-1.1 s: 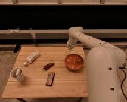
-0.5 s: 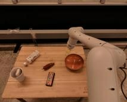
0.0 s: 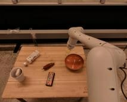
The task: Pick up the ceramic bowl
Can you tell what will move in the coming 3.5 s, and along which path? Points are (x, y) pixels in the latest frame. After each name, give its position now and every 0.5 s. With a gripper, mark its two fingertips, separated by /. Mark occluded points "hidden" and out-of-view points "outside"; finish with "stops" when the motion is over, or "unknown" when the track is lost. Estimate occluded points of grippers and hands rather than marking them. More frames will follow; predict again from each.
orange ceramic bowl: (74, 62) (74, 62) (74, 62) (74, 62) (74, 62) (74, 62) (74, 61) (74, 58)
robot's right gripper: (65, 57)/(69, 50) (65, 57)/(69, 50) (65, 57)/(69, 50) (69, 58)/(73, 51) (73, 58)/(77, 53) (75, 58)/(77, 55) (77, 56)/(77, 56) (77, 53)/(77, 52)

